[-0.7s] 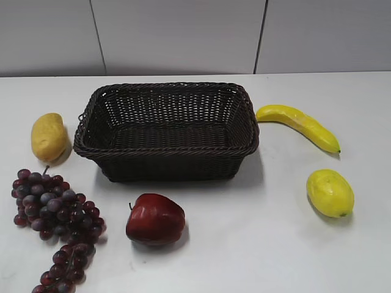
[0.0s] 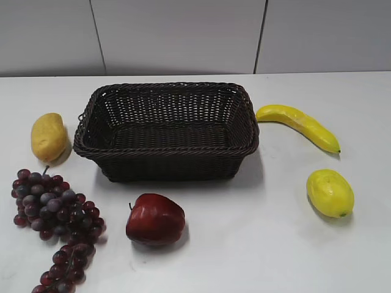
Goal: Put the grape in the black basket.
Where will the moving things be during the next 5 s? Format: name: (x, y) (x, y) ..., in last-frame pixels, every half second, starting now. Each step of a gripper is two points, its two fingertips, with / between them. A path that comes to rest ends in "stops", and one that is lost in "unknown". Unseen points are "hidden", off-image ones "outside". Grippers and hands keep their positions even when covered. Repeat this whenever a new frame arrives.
bunch of dark purple grapes: (60, 225) (60, 225) (60, 225) (60, 225) (61, 225) (63, 225) (52, 190) (35, 142) (48, 47) (129, 56) (142, 79)
robot's left gripper: outside outside outside outside/(26, 191) (20, 194)/(57, 188) (36, 197)/(57, 193) (32, 190)/(52, 186) outside/(7, 97) outside outside (143, 71)/(158, 72)

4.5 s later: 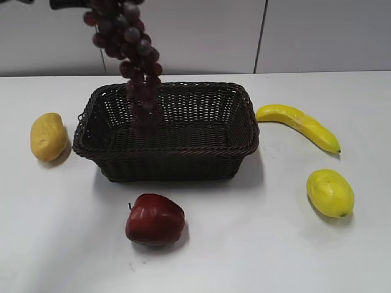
bunch of dark purple grapes: (132, 56) (142, 80) (152, 104) (163, 128) stops
robot's left gripper: outside (144, 73)/(159, 74) (139, 83)/(168, 86) (92, 23)/(125, 29) outside outside outside outside outside outside outside

